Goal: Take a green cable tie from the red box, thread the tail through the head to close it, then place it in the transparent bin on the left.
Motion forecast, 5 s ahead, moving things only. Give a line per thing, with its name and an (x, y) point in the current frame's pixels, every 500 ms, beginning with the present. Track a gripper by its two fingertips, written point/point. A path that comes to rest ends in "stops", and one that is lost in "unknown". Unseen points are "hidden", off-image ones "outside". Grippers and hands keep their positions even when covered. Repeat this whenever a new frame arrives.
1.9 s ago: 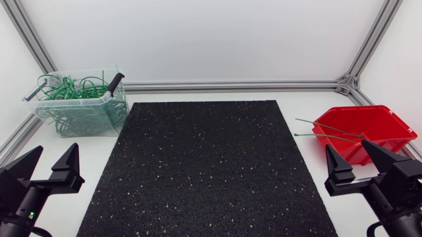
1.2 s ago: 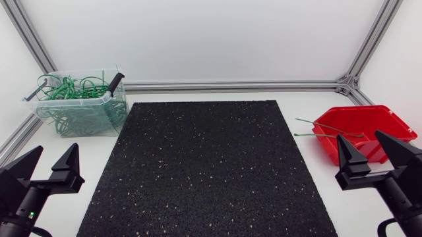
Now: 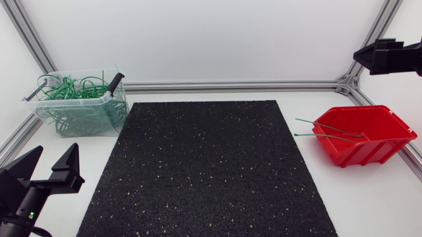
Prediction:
robot's right gripper: (348, 57)/(387, 55) (321, 110)/(344, 98) (317, 148)/(328, 125) (315, 149)/(321, 129) (313, 142)/(315, 131) (314, 135)/(314, 134) (317, 140)/(318, 140) (321, 148)/(325, 133) (317, 151)/(323, 128) (311, 151)/(315, 132) (313, 140)/(315, 131)

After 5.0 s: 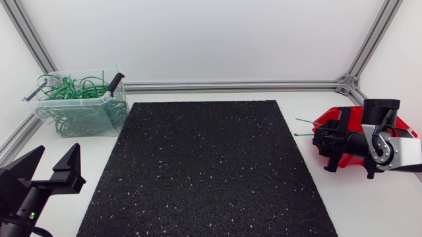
green cable tie: (328, 136) (329, 136) (335, 131) (352, 114) (339, 123) (296, 155) (264, 176) (249, 182) (238, 177) (231, 175) (232, 171)
robot's left gripper: (45, 147)/(83, 145) (46, 147)/(83, 145) (46, 147)/(83, 145) (46, 147)/(83, 145) (46, 147)/(83, 145) (43, 147)/(81, 144) (65, 148)/(97, 147) (79, 126)/(100, 120) (122, 121)/(135, 120) (179, 121)/(192, 129) (211, 111)/(228, 115)
robot's right gripper: (313, 140)/(315, 131) (316, 135)/(316, 134) (321, 132)/(321, 132) (337, 102)/(337, 102) (321, 104)/(321, 104) (264, 134)/(264, 134) (237, 147)/(237, 147) (225, 156)/(225, 156) (218, 151)/(218, 151) (214, 150)/(214, 150) (221, 137)/(221, 137)

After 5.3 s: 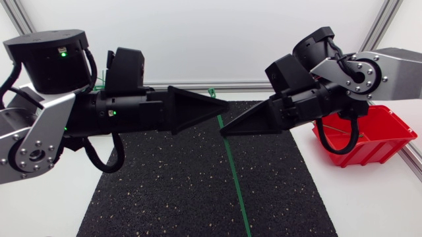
green cable tie: (233, 168) (232, 168) (233, 167) (232, 166) (229, 168) (223, 169) (210, 170) (193, 170) (183, 168) (177, 164) (174, 164)
robot's left gripper: (215, 107)/(232, 108) (218, 106)/(230, 106) (220, 106)/(226, 106) (220, 105)/(223, 105) (221, 105)/(221, 105) (220, 105)/(220, 105) (211, 114)/(211, 113) (192, 107)/(192, 107) (184, 102)/(184, 102) (181, 99)/(181, 99) (177, 100)/(177, 100)
robot's right gripper: (218, 134)/(218, 134) (218, 137)/(218, 137) (218, 135)/(218, 135) (219, 133)/(219, 133) (218, 134)/(218, 134) (212, 136)/(212, 136) (213, 135)/(216, 132) (222, 174)/(237, 151) (222, 169)/(234, 136) (213, 132)/(220, 94) (192, 155)/(177, 131)

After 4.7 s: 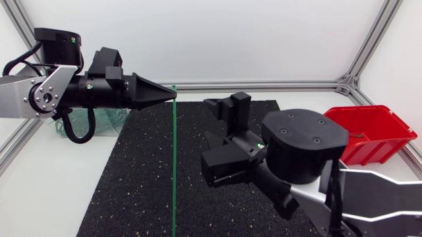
green cable tie: (175, 163) (174, 165) (177, 170) (177, 171) (177, 172) (177, 172) (177, 171) (182, 164) (186, 161) (187, 163) (181, 166)
robot's left gripper: (177, 97)/(177, 97) (179, 100)/(179, 100) (182, 108)/(182, 108) (182, 109)/(182, 109) (183, 110)/(183, 109) (183, 110)/(183, 110) (183, 110)/(183, 110) (183, 110)/(183, 110) (183, 115)/(183, 115) (182, 119)/(182, 119) (182, 125)/(182, 125)
robot's right gripper: (204, 135)/(204, 100) (189, 163)/(170, 147) (179, 186)/(157, 183) (178, 214)/(157, 216) (175, 225)/(162, 227) (172, 225)/(166, 226) (170, 223)/(168, 223) (164, 203)/(164, 203) (167, 192)/(167, 192) (171, 191)/(171, 191) (161, 185)/(161, 185)

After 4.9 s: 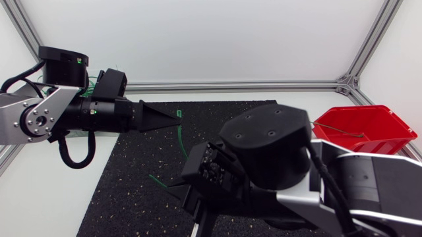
green cable tie: (182, 165) (176, 169) (175, 168) (184, 164) (183, 168) (179, 165) (177, 162) (181, 161) (185, 161) (188, 164) (191, 168)
robot's left gripper: (182, 124)/(182, 124) (183, 126)/(183, 126) (183, 129)/(183, 129) (187, 132)/(187, 132) (185, 137)/(185, 137) (185, 128)/(185, 128) (182, 126)/(182, 126) (180, 122)/(180, 122) (182, 122)/(182, 122) (186, 123)/(186, 123) (179, 117)/(179, 117)
robot's right gripper: (163, 191)/(163, 191) (156, 175)/(156, 175) (154, 167)/(154, 167) (173, 155)/(173, 155) (171, 164)/(171, 164) (166, 141)/(166, 141) (146, 152)/(146, 152) (142, 138)/(142, 138) (152, 130)/(152, 130) (161, 142)/(161, 142) (159, 145)/(159, 145)

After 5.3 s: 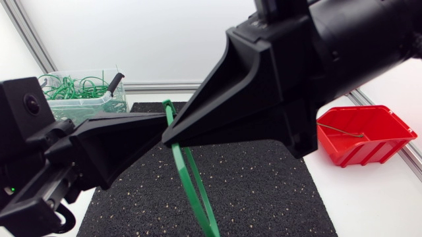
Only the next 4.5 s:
green cable tie: (191, 171) (187, 171) (181, 165) (175, 159) (181, 158) (184, 166) (186, 170) (189, 169) (186, 173) (179, 175)
robot's left gripper: (180, 120)/(180, 120) (177, 124)/(177, 124) (174, 123)/(174, 123) (172, 122)/(172, 122) (175, 125)/(176, 125) (176, 131)/(176, 131) (184, 145)/(184, 145) (184, 142)/(184, 142) (182, 146)/(182, 147) (177, 149)/(177, 149)
robot's right gripper: (157, 144)/(157, 144) (150, 138)/(150, 138) (148, 132)/(148, 132) (144, 111)/(144, 111) (147, 100)/(157, 112) (170, 90)/(182, 109) (160, 104)/(172, 120) (158, 110)/(167, 122) (160, 119)/(166, 125) (160, 128)/(160, 129)

